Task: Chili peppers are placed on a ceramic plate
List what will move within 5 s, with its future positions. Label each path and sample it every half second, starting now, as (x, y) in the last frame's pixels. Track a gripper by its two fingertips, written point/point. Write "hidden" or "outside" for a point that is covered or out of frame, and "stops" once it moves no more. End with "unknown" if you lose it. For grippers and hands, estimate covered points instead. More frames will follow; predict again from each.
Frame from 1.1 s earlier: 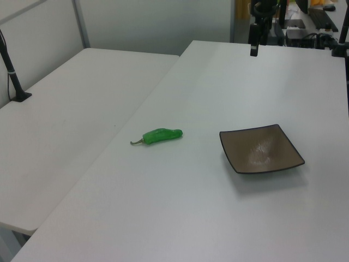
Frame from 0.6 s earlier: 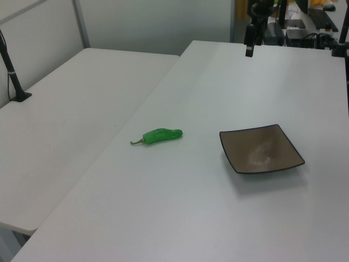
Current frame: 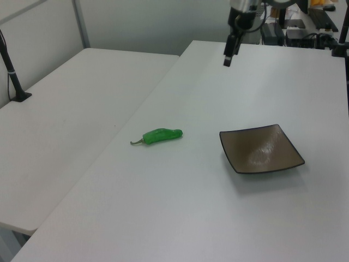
green chili pepper: (160, 136) (160, 136) (160, 136) (160, 136) (160, 136) (160, 136) (157, 134) (156, 116) (177, 112) (199, 113) (218, 113)
gripper: (235, 55)/(227, 66) (203, 80)/(196, 91) (183, 93)/(176, 105) (169, 109)/(162, 122) (166, 120)/(160, 135) (165, 130)/(161, 144) (161, 136)/(159, 141) (158, 117)/(155, 121) (181, 113)/(178, 119) (201, 114)/(200, 119) (220, 114)/(219, 119)

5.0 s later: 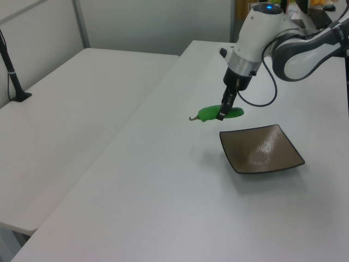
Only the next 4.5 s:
green chili pepper: (219, 113) (233, 119) (255, 147) stops
gripper: (221, 114)/(219, 119) (234, 117)/(232, 123) (241, 115)/(242, 130) (238, 97)/(237, 112) (245, 74)/(239, 87) (250, 61)/(241, 73) (259, 55)/(250, 65) (266, 52)/(258, 63) stops

